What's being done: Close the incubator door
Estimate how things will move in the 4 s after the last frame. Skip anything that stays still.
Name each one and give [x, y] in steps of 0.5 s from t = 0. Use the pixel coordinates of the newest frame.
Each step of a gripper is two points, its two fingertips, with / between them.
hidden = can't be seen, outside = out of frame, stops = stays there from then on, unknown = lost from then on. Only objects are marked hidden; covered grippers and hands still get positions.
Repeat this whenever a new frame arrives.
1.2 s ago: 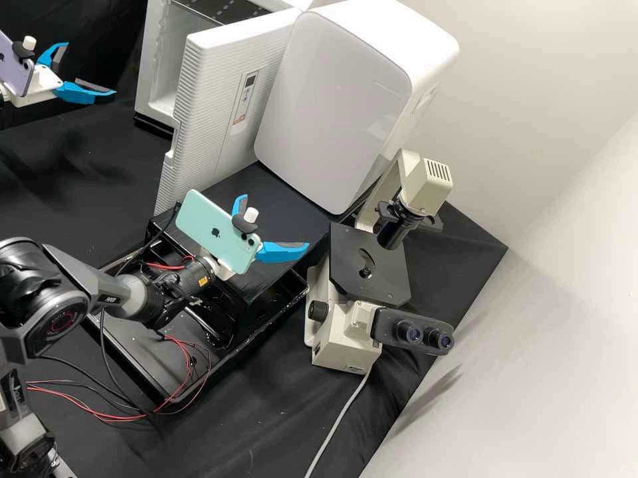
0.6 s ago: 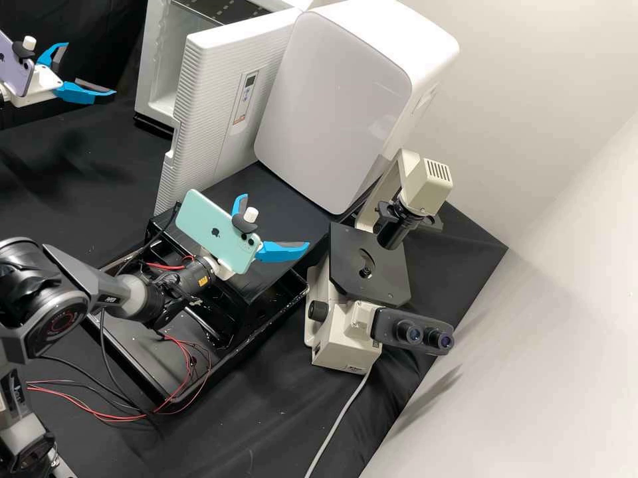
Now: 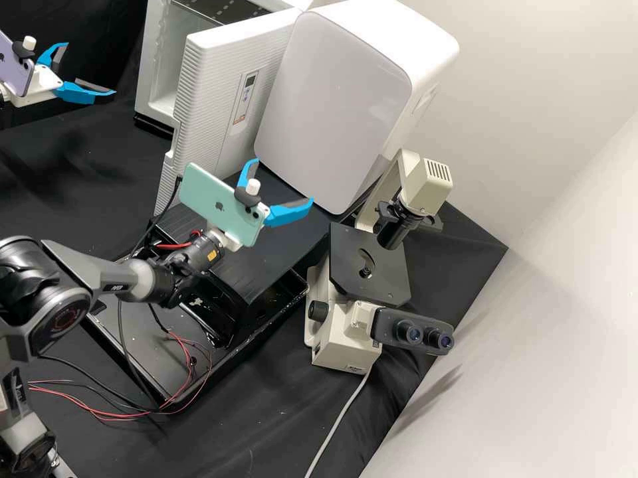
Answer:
white ribbed incubator door: [223, 108] [223, 108] [223, 108] [222, 107] [212, 94] [207, 84] [203, 75] [207, 71] [207, 71]
robot's right gripper: [303, 197]/[273, 174] [297, 147]/[265, 129] [309, 121]/[275, 105] [299, 75]/[264, 65] [267, 48]/[229, 40] [238, 20]/[199, 15] [238, 27]/[198, 21] [237, 35]/[197, 29] [241, 81]/[201, 73]

